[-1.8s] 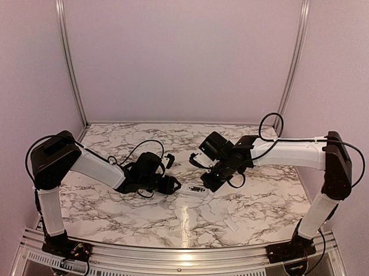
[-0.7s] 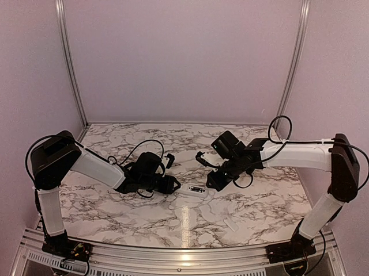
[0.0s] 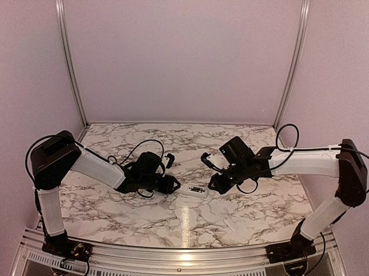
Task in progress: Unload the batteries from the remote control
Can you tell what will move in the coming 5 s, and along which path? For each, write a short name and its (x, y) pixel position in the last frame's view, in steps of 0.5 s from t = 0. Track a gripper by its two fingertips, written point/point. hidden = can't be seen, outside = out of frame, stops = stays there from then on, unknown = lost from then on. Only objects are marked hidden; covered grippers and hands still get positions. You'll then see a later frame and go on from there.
white remote control: (190, 190) (190, 190) (190, 190) (190, 191) (190, 192) (190, 194) (189, 196) stops
small black battery: (197, 190) (197, 190) (197, 191) (196, 192) (196, 193) (195, 195) (194, 198) (192, 200) stops
small black battery: (197, 188) (197, 188) (197, 188) (197, 189) (197, 191) (196, 193) (195, 197) (195, 199) stops
thin clear-handled screwdriver: (212, 184) (213, 185) (214, 187) (214, 189) (215, 191) (215, 193) (214, 195) (212, 195) (210, 196) stops
robot's right gripper: (209, 188)/(210, 187) (209, 188)/(211, 187) (210, 189)/(212, 188) (211, 190)/(212, 189) (211, 193)/(212, 192) (211, 194)/(213, 193) (210, 197)/(211, 196) (207, 197)/(208, 196) stops

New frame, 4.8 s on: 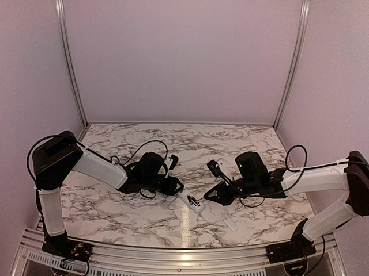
small black battery: (191, 201) (189, 200) (185, 199) (173, 201) (172, 201) (172, 208) (172, 214) stops
small black battery: (195, 200) (195, 201) (195, 201) (195, 201) (196, 200) (196, 195) stops
thin clear-handled screwdriver: (209, 196) (208, 195) (204, 192) (203, 191) (208, 201) (215, 198) (216, 195) (213, 195) (213, 192) stops
robot's left gripper: (176, 186)/(183, 188) (176, 186)/(183, 188) (176, 186)/(183, 188) (176, 186)/(183, 188) (173, 187)/(180, 189) (171, 187)/(180, 188) (176, 188)/(184, 191) (180, 190)/(187, 192) (180, 192)/(187, 194) (183, 194)/(190, 196) (187, 198)/(193, 200)
robot's right gripper: (205, 197)/(206, 196) (202, 197)/(203, 196) (199, 193)/(200, 192) (198, 193)/(199, 193) (203, 202)/(204, 202) (213, 197)/(215, 196) (212, 195)/(214, 194) (209, 195)/(211, 194) (210, 192)/(212, 191) (210, 191)/(212, 190) (207, 193)/(209, 192)

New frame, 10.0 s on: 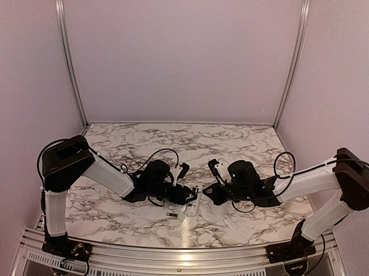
small black battery: (194, 191) (194, 191) (194, 191) (193, 191) (193, 191) (192, 191) (186, 191) stops
thin clear-handled screwdriver: (208, 191) (208, 191) (208, 191) (208, 191) (210, 193) (213, 186) (231, 169) (241, 171) (245, 176) (244, 181) (244, 185)
robot's left gripper: (188, 195)/(196, 197) (189, 195)/(196, 198) (189, 196)/(196, 198) (189, 197)/(196, 198) (198, 205)/(204, 207) (190, 191)/(197, 194) (161, 174)/(180, 180) (141, 167)/(162, 170) (138, 166)/(160, 169) stops
robot's right gripper: (203, 192)/(205, 191) (203, 192)/(205, 191) (203, 192)/(205, 191) (203, 192)/(205, 192) (206, 194)/(207, 193) (208, 186)/(210, 186) (229, 167)/(231, 166) (243, 167)/(245, 167) (244, 170)/(246, 171) (243, 174)/(245, 174) (244, 180)/(247, 181)

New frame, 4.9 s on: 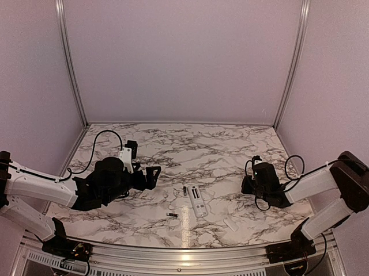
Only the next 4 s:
robot's left gripper: (139, 165)/(160, 168) (139, 165)/(160, 169) (139, 165)/(160, 169) (138, 165)/(159, 169) (132, 162)/(154, 165) (111, 140)/(136, 139) (70, 138)/(92, 133) (72, 148)/(91, 147) (70, 147)/(90, 144)
robot's right gripper: (244, 180)/(247, 180) (243, 182)/(246, 182) (242, 184)/(246, 184) (240, 177)/(245, 178) (241, 158)/(251, 158) (232, 142)/(253, 141) (260, 135)/(281, 137) (270, 156)/(290, 158) (269, 155)/(288, 155)

